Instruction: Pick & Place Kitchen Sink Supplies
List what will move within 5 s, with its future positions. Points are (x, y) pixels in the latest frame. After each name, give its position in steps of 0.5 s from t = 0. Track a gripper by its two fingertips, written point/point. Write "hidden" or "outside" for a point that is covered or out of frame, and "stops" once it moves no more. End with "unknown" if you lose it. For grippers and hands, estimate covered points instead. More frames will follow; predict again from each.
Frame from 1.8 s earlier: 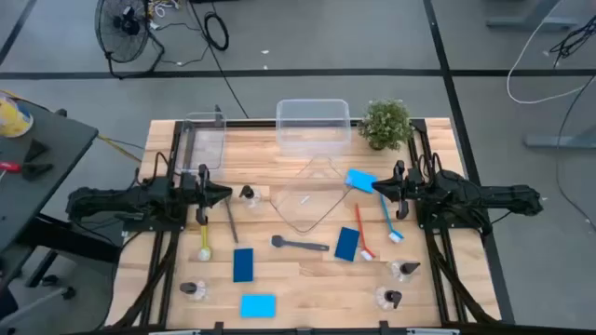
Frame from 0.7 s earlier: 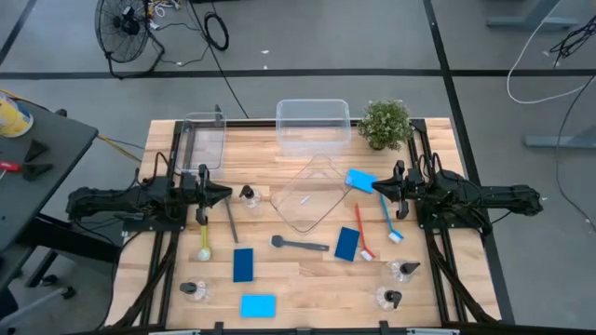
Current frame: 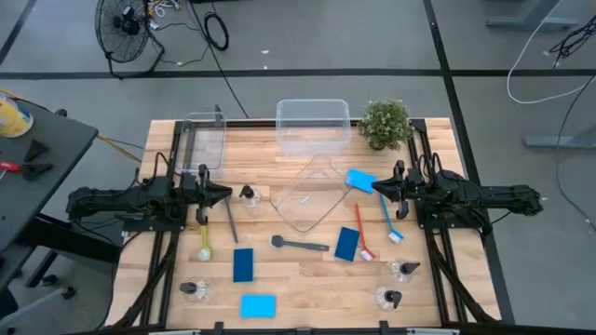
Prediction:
robot's left gripper: (233, 190)/(233, 193) (233, 190)/(233, 193) (233, 190)/(233, 193) (231, 187)/(231, 190) (218, 178)/(218, 180) (207, 170)/(207, 172) (192, 154)/(192, 154) (197, 147)/(197, 147) (207, 148)/(207, 148) (236, 155)/(236, 155) (245, 164)/(245, 165)
robot's right gripper: (372, 186)/(372, 184) (372, 186)/(372, 184) (372, 186)/(372, 184) (373, 184)/(373, 182) (385, 172)/(384, 171) (395, 165)/(395, 165) (427, 142)/(427, 142) (428, 128)/(428, 128) (417, 129)/(417, 129) (413, 131)/(413, 131) (412, 133)/(412, 133)

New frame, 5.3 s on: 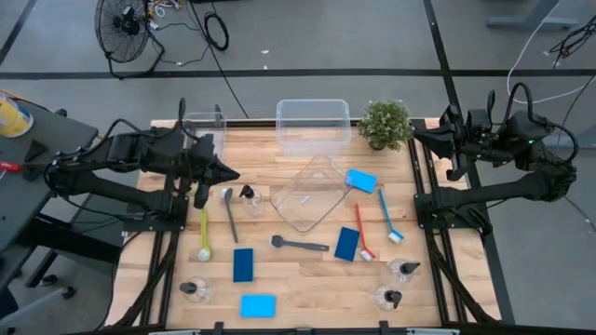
robot's left gripper: (240, 177)/(240, 178) (228, 184)/(228, 185) (218, 193)/(218, 193) (227, 201)/(227, 202) (229, 199)/(231, 208) (235, 187)/(238, 203) (241, 186)/(244, 202) (249, 186)/(253, 202) (252, 187)/(255, 201) (254, 190)/(256, 198) (253, 185)/(255, 193)
robot's right gripper: (410, 134)/(410, 134) (410, 135)/(410, 135) (404, 137)/(404, 136) (402, 137)/(402, 137) (402, 137)/(402, 137) (396, 139)/(396, 139) stops

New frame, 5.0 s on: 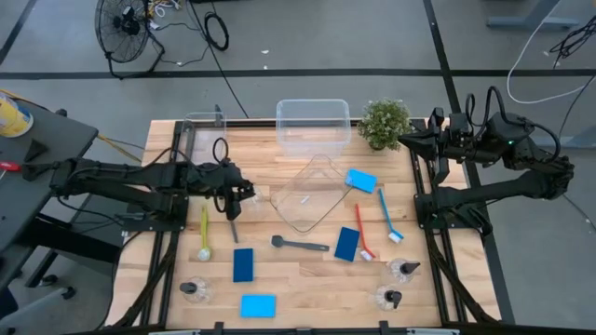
clear soap dispenser with black pump: (251, 196) (249, 178) (266, 166) (291, 165) (315, 166) (320, 167) stops
robot's left gripper: (253, 185)/(255, 193) (250, 165)/(252, 174) (261, 152)/(264, 162) (302, 148)/(304, 158) (319, 154)/(320, 163) (325, 157)/(326, 165) (323, 154)/(325, 162) (323, 159)/(325, 167) (323, 158)/(326, 167) stops

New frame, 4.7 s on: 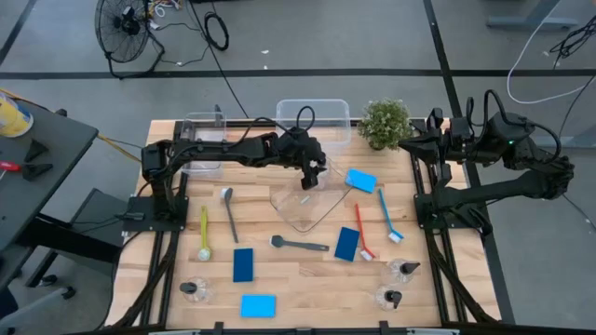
robot's left gripper: (323, 156)/(326, 169) (310, 159)/(313, 173) (290, 163)/(291, 178) (266, 200)/(263, 217) (230, 226)/(224, 242) (207, 247)/(196, 264) (185, 264)/(172, 281) (181, 263)/(167, 279) (182, 267)/(168, 282) (185, 278)/(171, 292) (194, 280)/(180, 295)
robot's right gripper: (396, 144)/(396, 144) (396, 144)/(396, 144) (396, 146)/(396, 146) (395, 147)/(395, 147) (389, 149)/(389, 149) (379, 152)/(379, 152) (365, 157)/(365, 157) (363, 155)/(363, 155) stops

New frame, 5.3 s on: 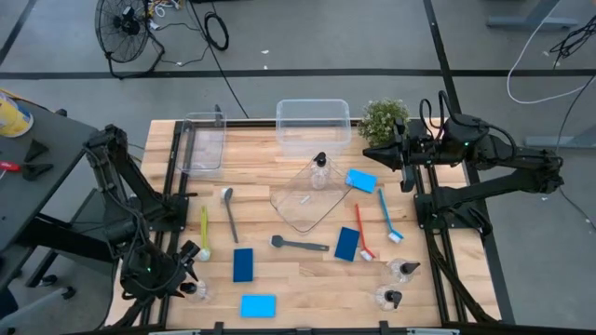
clear soap dispenser with black pump: (196, 290) (196, 290) (196, 290) (197, 290) (211, 275) (232, 251) (254, 215) (277, 191) (287, 188) (286, 196) (286, 196)
robot's left gripper: (197, 282)/(183, 297) (199, 285)/(186, 301) (195, 290)/(187, 299) (197, 288)/(190, 297) (204, 275)/(198, 285) (229, 246)/(224, 256) (251, 203)/(249, 213) (270, 179)/(269, 189) (284, 180)/(283, 190) (286, 187)/(284, 196) (288, 185)/(286, 194)

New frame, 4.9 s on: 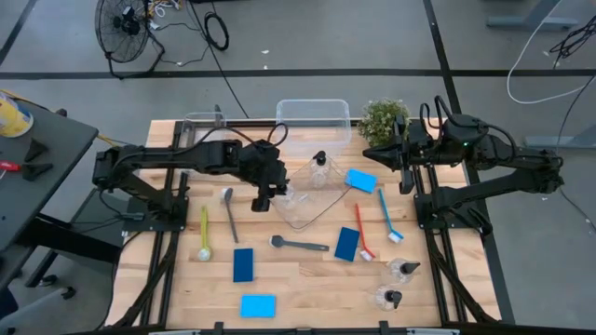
robot's left gripper: (287, 184)/(285, 193) (291, 190)/(289, 199) (291, 189)/(290, 199) (291, 187)/(289, 197) (291, 187)/(289, 197) (291, 183)/(288, 200) (284, 175)/(282, 194) (291, 165)/(290, 185) (291, 161)/(291, 181) stops
robot's right gripper: (363, 153)/(363, 153) (363, 153)/(363, 153) (363, 153)/(363, 153) (363, 153)/(363, 153) (363, 153)/(363, 153) (363, 153)/(363, 153) (364, 155)/(364, 153) (380, 203)/(373, 190) (399, 234)/(390, 221) (412, 261)/(403, 248) (416, 271)/(408, 257)

